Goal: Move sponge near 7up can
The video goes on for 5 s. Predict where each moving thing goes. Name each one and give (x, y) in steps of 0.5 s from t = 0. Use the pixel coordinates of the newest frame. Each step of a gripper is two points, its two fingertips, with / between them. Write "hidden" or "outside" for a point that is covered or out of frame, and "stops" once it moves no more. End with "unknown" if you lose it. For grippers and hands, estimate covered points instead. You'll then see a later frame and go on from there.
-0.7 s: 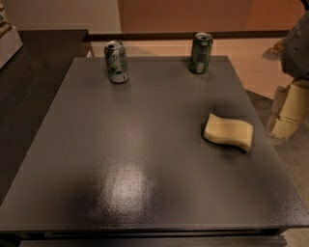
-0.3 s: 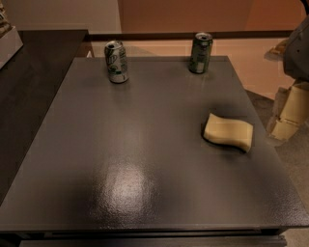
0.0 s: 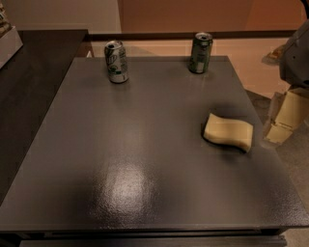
yellow sponge: (228, 133) (228, 133) (228, 133) (228, 133) (228, 133) (227, 135) (227, 137) (224, 134) (217, 120) (207, 106) (188, 90)
robot gripper: (268, 145)/(264, 61) (257, 150)/(258, 69) (249, 154)/(251, 78) (242, 159)/(245, 87) (234, 164)/(239, 95) (232, 158)/(234, 106) (229, 152)/(230, 118) (226, 143)/(225, 122) (219, 129)/(218, 110) (209, 114)/(207, 97) (191, 99)/(189, 83)

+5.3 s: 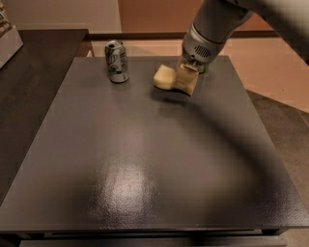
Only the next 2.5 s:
yellow sponge: (175, 80) (160, 73) (150, 70) (146, 75) (142, 79) (140, 82)
robot gripper: (178, 89)/(177, 74) (163, 82)/(162, 67) (152, 79)/(152, 65) (148, 83)/(148, 69) (144, 87)/(144, 73) (142, 89)/(142, 76)

